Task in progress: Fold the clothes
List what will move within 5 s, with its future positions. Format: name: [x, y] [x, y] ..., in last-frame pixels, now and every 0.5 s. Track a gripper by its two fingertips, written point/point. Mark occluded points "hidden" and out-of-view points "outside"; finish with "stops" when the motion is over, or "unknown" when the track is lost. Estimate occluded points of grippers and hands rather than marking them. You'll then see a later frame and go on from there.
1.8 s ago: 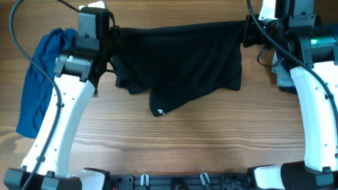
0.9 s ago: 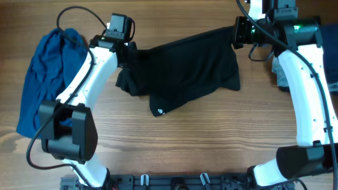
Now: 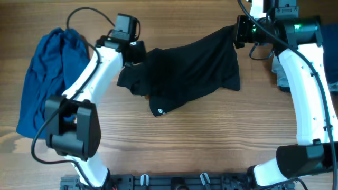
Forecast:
robot's left gripper: [135, 56]/[141, 55] [142, 66]/[150, 65] [139, 67]/[150, 66] [142, 67]/[150, 67] [148, 68]/[152, 68] [146, 72]/[150, 72] [146, 72]/[146, 72] [137, 41]/[137, 41] [131, 54]/[141, 53] [137, 67]/[151, 66] [141, 71]/[154, 70]

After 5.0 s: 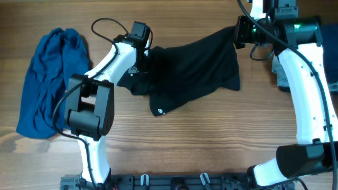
black shirt: [184, 71] [184, 71] [184, 71] [183, 70] [180, 64] [182, 50] [176, 60] [173, 70] [174, 75] stops
robot's left gripper: [141, 71]/[154, 70] [151, 73]/[161, 72] [156, 71]/[156, 71] [138, 50]/[138, 50] [125, 36]/[126, 36] [96, 13]/[96, 13] [75, 21]/[75, 21] [51, 59]/[51, 59] [76, 36]/[76, 36] [107, 26]/[107, 26] [116, 22]/[116, 22]
robot's right gripper: [239, 30]/[239, 30] [239, 30]/[239, 30] [239, 30]/[239, 30] [239, 30]/[239, 30] [240, 29]/[240, 29] [267, 16]/[268, 16] [285, 33]/[286, 33] [299, 63]/[300, 63] [269, 33]/[270, 33] [232, 24]/[232, 24] [218, 21]/[219, 21]

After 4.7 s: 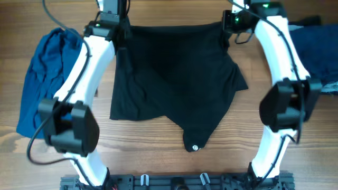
black shirt: [175, 77] [176, 74] [176, 70] [176, 70] [176, 70] [176, 69] [177, 67] [177, 65] stops
robot's left gripper: [114, 25]/[114, 25] [114, 16]/[115, 16] [104, 21]/[119, 17] [104, 27]/[119, 24] [104, 28]/[119, 25] [104, 28]/[119, 25] [104, 28]/[119, 25] [104, 32]/[119, 29] [104, 35]/[121, 33] [104, 38]/[121, 36] [104, 39]/[121, 36]
robot's right gripper: [223, 25]/[224, 25] [216, 16]/[217, 16] [207, 15]/[226, 15] [222, 20]/[234, 21] [222, 32]/[226, 33] [226, 21]/[226, 21] outside/[242, 0] [244, 36]/[265, 47] [241, 54]/[251, 60] [235, 60]/[243, 62] [245, 61]/[245, 61]

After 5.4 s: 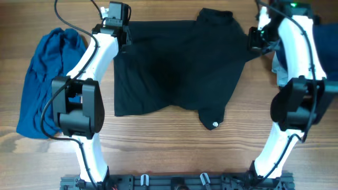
black shirt: [181, 63] [181, 64] [181, 64] [181, 64] [181, 64] [181, 64] [181, 64] [181, 64] [180, 66] [176, 71] [175, 71]
robot's left gripper: [104, 39]/[121, 36] [104, 39]/[121, 36] [104, 45]/[121, 43] [106, 58]/[125, 53] [106, 73]/[125, 65] [118, 105]/[133, 97] [120, 117]/[130, 110] [118, 109]/[124, 105] [114, 114]/[114, 114] [98, 105]/[98, 105] [99, 105]/[99, 105]
robot's right gripper: [251, 50]/[251, 50] [243, 52]/[249, 52] [232, 51]/[255, 57] [215, 65]/[235, 69] [226, 55]/[255, 60] [215, 95]/[240, 101] [203, 104]/[226, 108] [204, 110]/[227, 114] [207, 112]/[228, 116] [211, 110]/[222, 113] [211, 114]/[216, 116]

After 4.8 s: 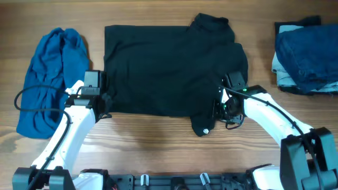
robot's right gripper: [212, 117]/[219, 119] [211, 115]/[212, 116] [218, 96]/[218, 96] [222, 87]/[222, 87] [217, 98]/[232, 102] [219, 126]/[226, 129] [213, 122]/[224, 127] [220, 121]/[220, 121] [228, 102]/[228, 102] [233, 116]/[236, 117] [231, 123]/[238, 126]

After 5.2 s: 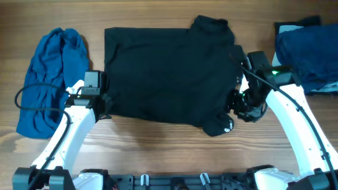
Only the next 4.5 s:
robot's left gripper: [97, 106]/[99, 105] [98, 114]/[98, 114] [99, 119]/[104, 114] [101, 125]/[106, 120] [99, 120]/[109, 111] [105, 112]/[105, 112] [100, 115]/[100, 115] [98, 120]/[98, 120] [99, 107]/[99, 107] [99, 93]/[99, 93]
robot's right gripper: [223, 109]/[238, 115] [222, 116]/[240, 123] [216, 126]/[230, 132] [215, 124]/[229, 131] [214, 123]/[228, 129] [220, 124]/[221, 125] [230, 115]/[231, 115] [242, 119]/[243, 120] [234, 99]/[234, 100] [231, 89]/[231, 89]

